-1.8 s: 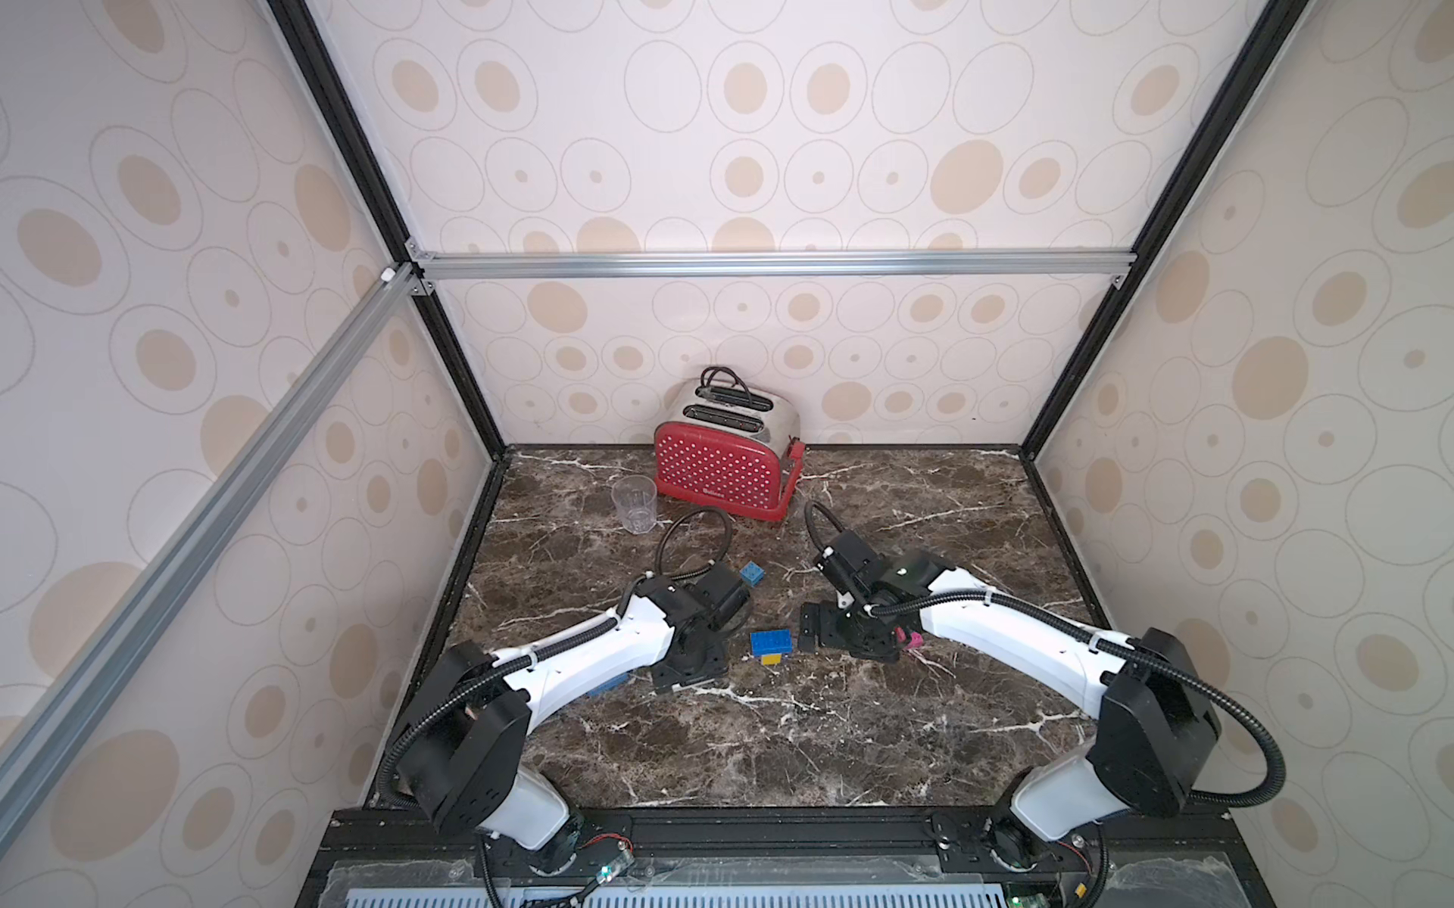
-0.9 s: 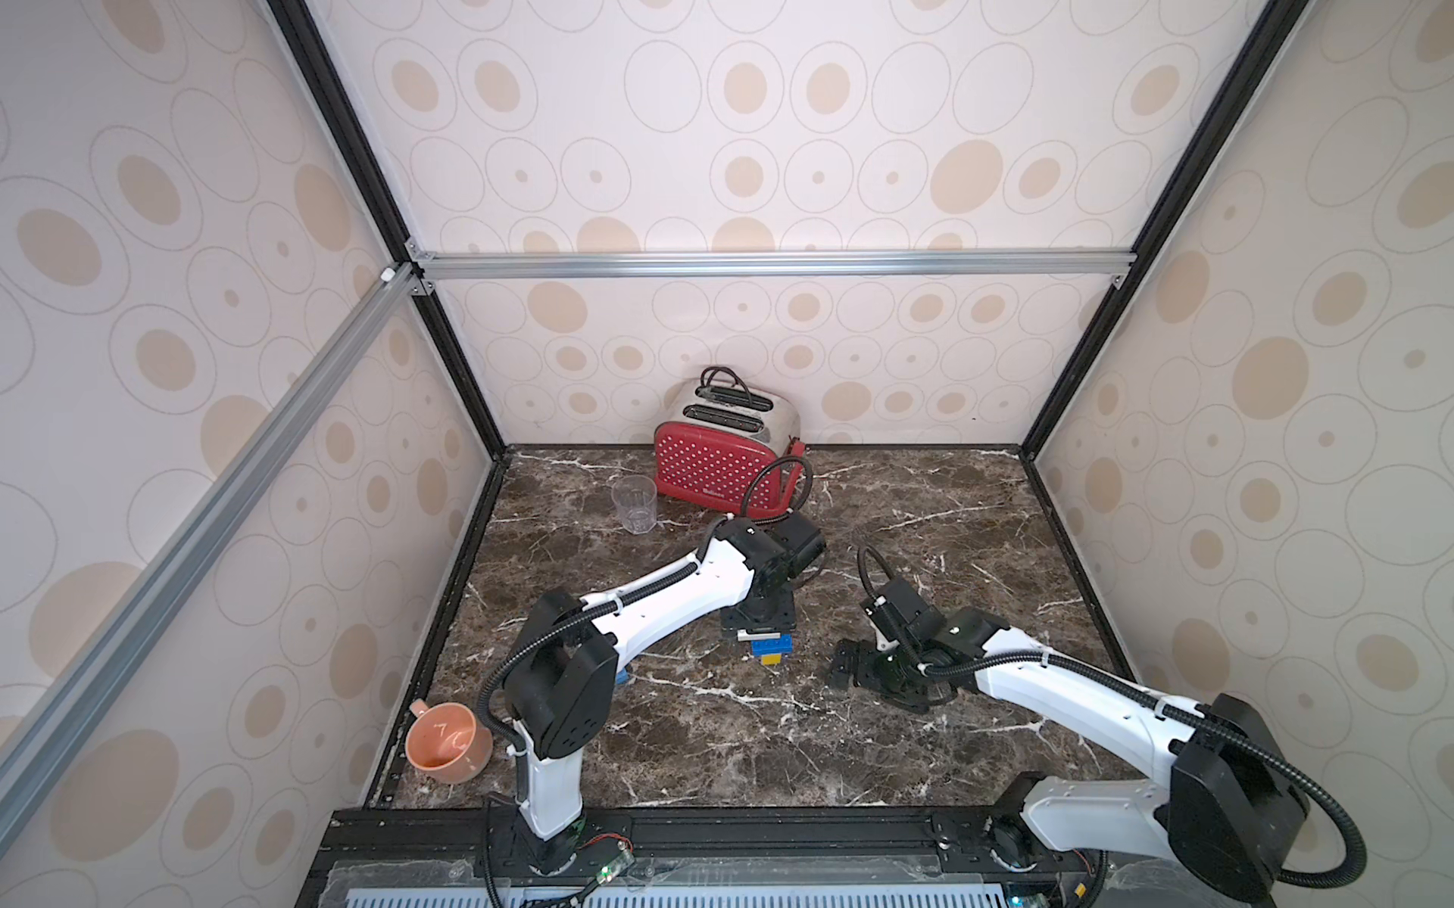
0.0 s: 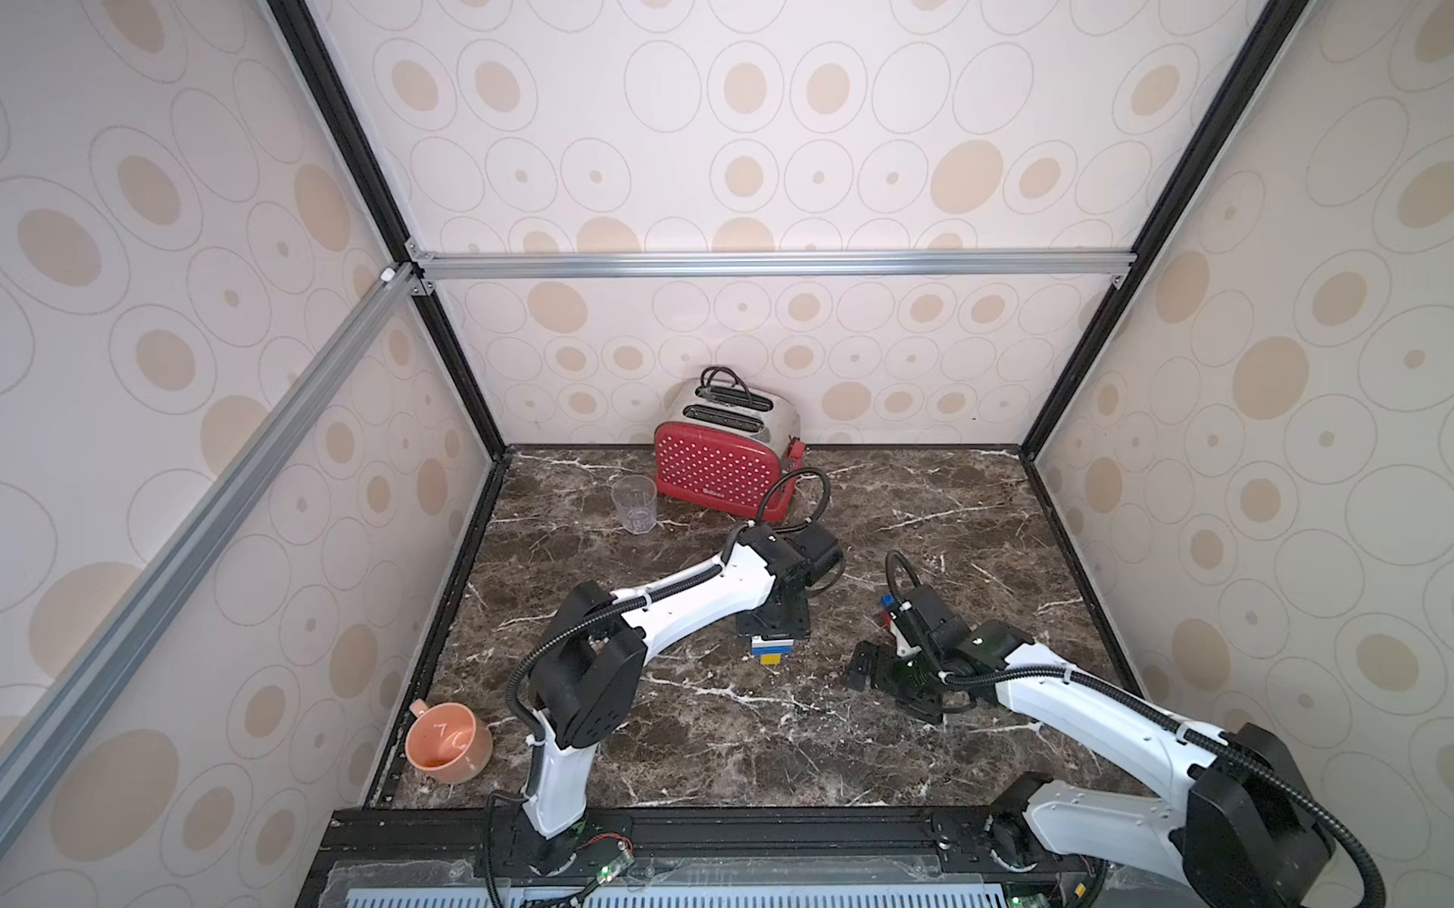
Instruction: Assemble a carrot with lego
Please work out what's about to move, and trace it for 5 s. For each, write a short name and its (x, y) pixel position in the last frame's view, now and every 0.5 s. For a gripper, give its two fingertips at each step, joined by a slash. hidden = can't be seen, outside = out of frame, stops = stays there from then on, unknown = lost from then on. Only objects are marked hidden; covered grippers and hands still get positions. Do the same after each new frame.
left gripper: (748, 636)/(795, 636) (748, 636)/(795, 636) (748, 638)/(795, 638) (748, 638)/(795, 638) (746, 635)/(800, 635) (748, 637)/(801, 639) (729, 632)/(783, 634) (629, 669)/(683, 667) (569, 696)/(634, 680) (574, 689)/(633, 672) (582, 686)/(632, 674)

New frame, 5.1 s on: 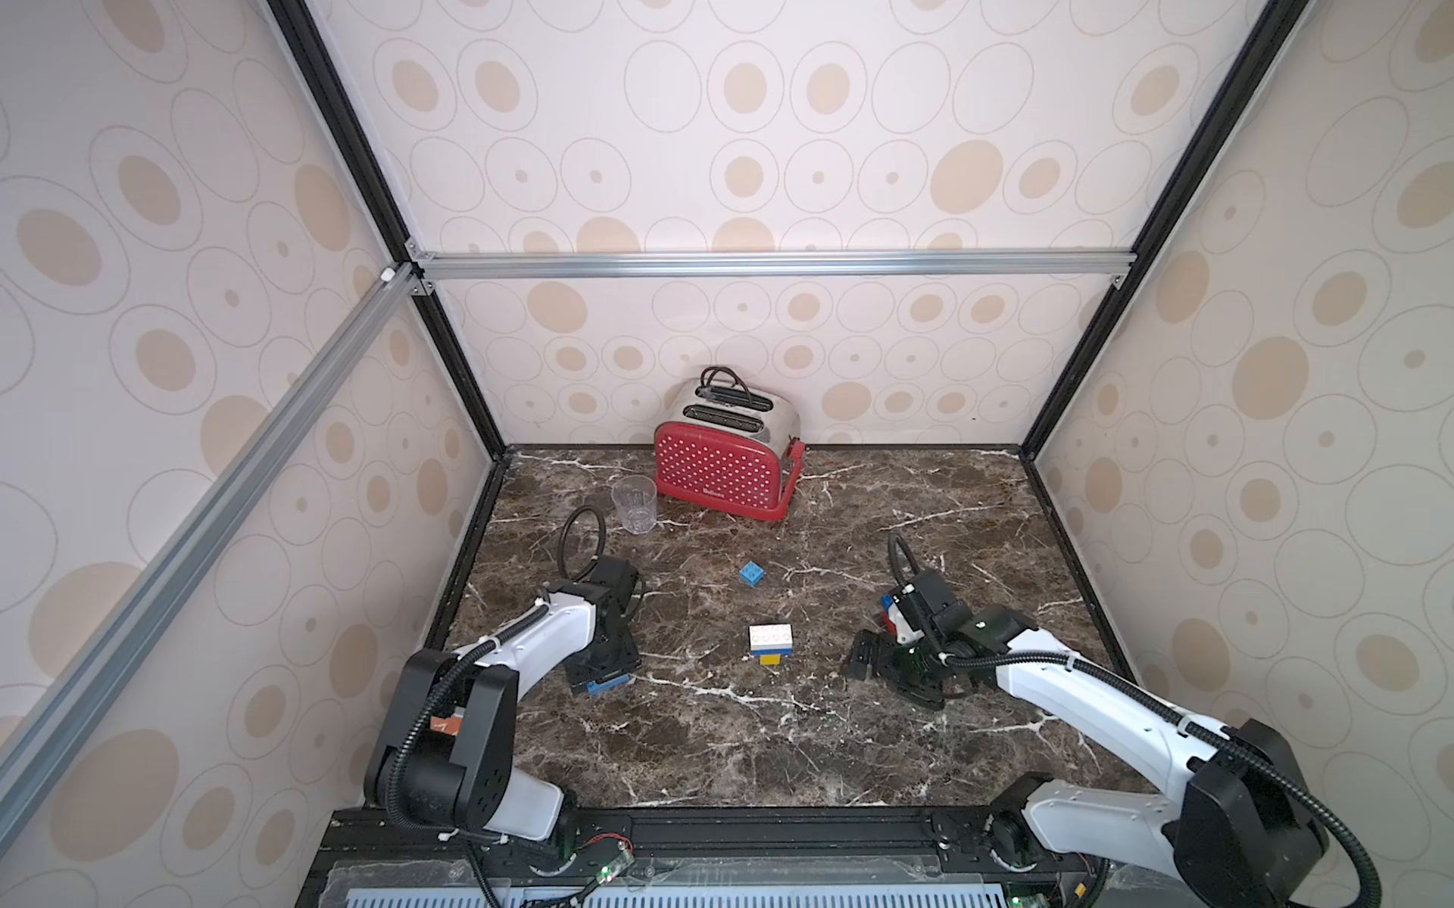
long light blue lego brick: (609, 681) (611, 679) hidden (766, 621) (768, 630) stops
left gripper: (584, 686)/(632, 674) (618, 661)/(666, 651) (699, 620)/(747, 614) (743, 621)/(791, 619) (746, 628)/(795, 627) stops

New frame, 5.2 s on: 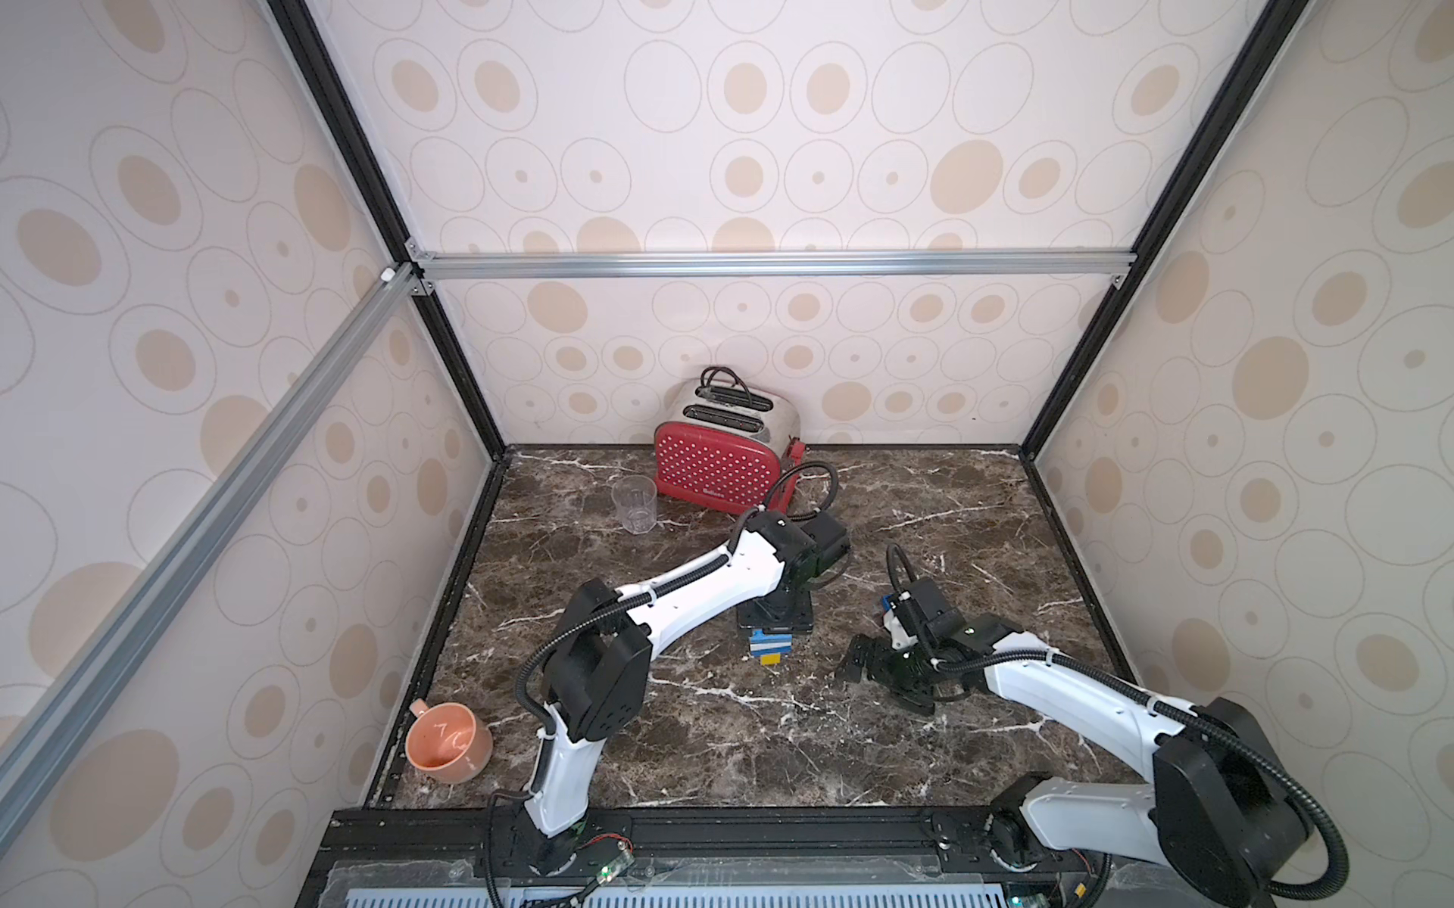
left gripper: (748, 631)/(797, 629) (748, 631)/(797, 629) (746, 631)/(797, 629) (747, 630)/(800, 629) (748, 634)/(802, 637) (752, 639)/(806, 644) (761, 612)/(814, 618) (751, 586)/(796, 596) (739, 571)/(775, 582) (738, 567)/(770, 577) (738, 567)/(764, 575)

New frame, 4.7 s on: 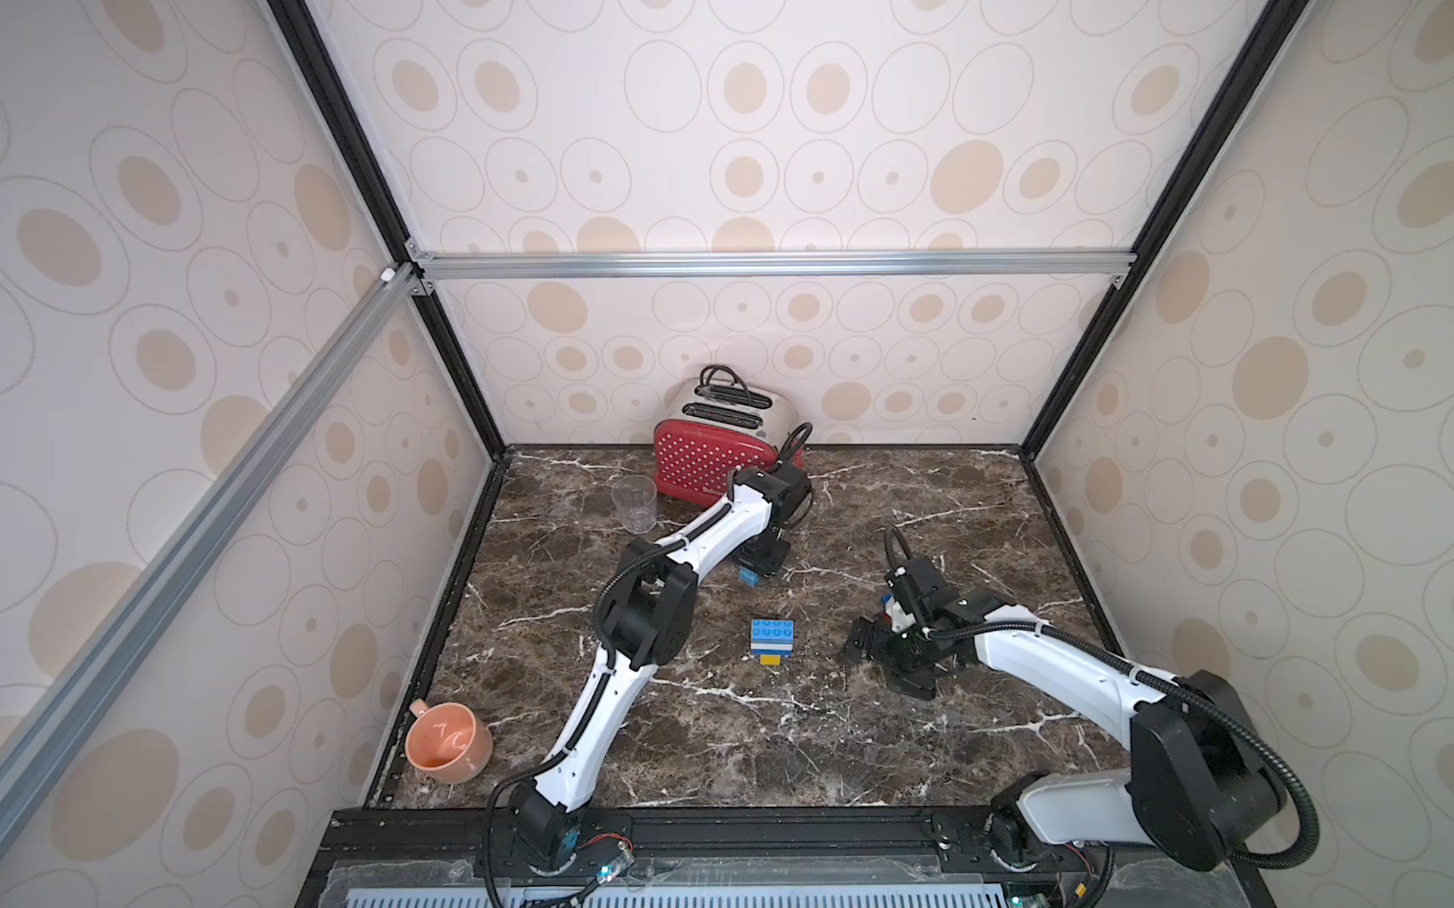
small light blue lego brick: (748, 574) (748, 574) (748, 570) (759, 572) (770, 602) (772, 619) stops
left gripper: (738, 567)/(768, 577) (738, 567)/(761, 574) (738, 563)/(761, 570) (748, 567)/(772, 572) (759, 598)/(785, 602) (761, 617)/(788, 619) stops

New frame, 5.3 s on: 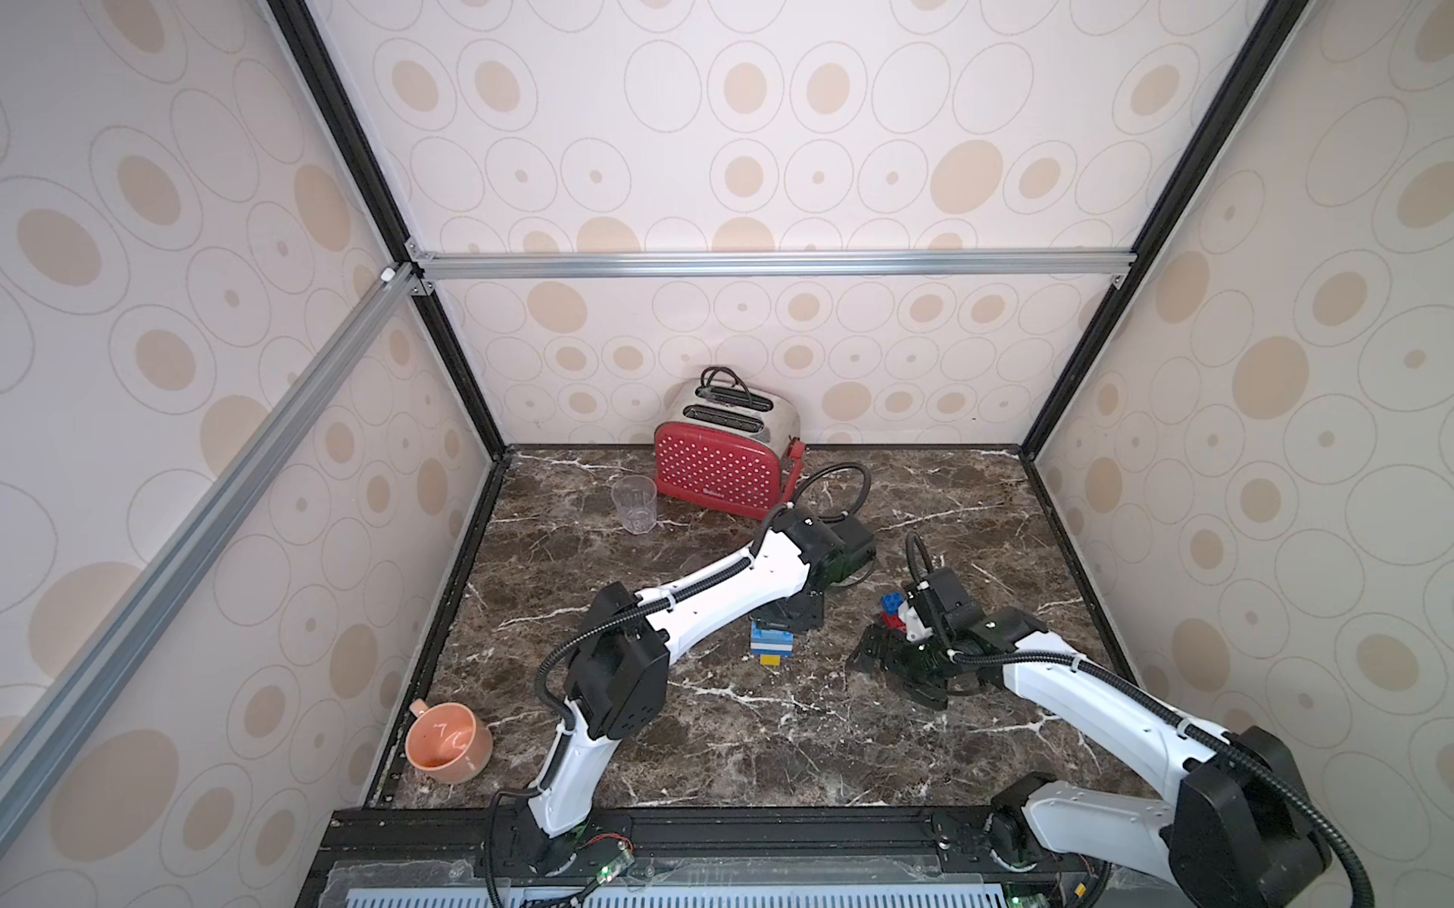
left gripper: (761, 624)/(788, 627) (761, 624)/(788, 627) (763, 624)/(792, 628) (757, 614)/(811, 621) (758, 597)/(814, 604) (742, 593)/(794, 600) (688, 602)/(741, 604) stops
right gripper: (850, 663)/(868, 627) (850, 663)/(868, 627) (850, 663)/(868, 627) (853, 662)/(871, 626) (866, 652)/(880, 616) (872, 620)/(888, 592) (872, 617)/(922, 617) (875, 618)/(924, 617) (879, 619)/(923, 617) (882, 625)/(922, 623) (884, 631)/(921, 629)

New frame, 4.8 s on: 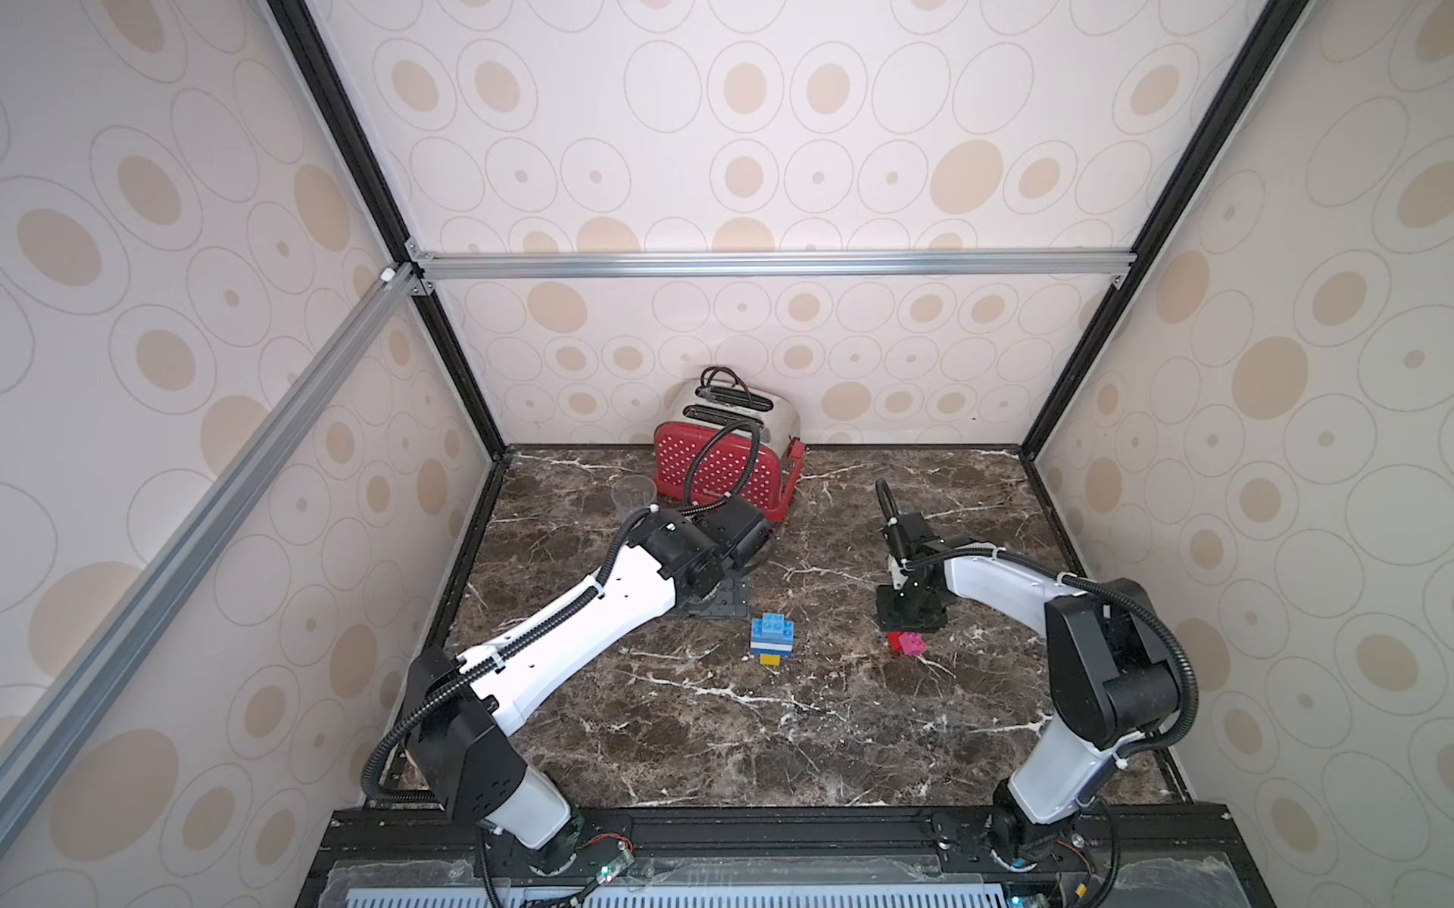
blue, red and pink lego piece: (904, 629) (900, 633) (898, 632) (896, 631) (876, 623) (817, 601) (779, 589) (772, 596) (773, 606) stops
left gripper: (688, 613)/(741, 615) (686, 613)/(741, 615) (686, 613)/(741, 615) (686, 613)/(741, 615) (680, 623)/(734, 624) (683, 642)/(707, 624) (692, 651)/(688, 617) stops
right gripper: (884, 629)/(922, 627) (884, 633)/(918, 633) (883, 633)/(916, 633) (882, 633)/(914, 633) (863, 626)/(894, 622) (811, 609)/(832, 595) (779, 599)/(790, 582) (775, 605)/(782, 586) (775, 613)/(782, 595) stops

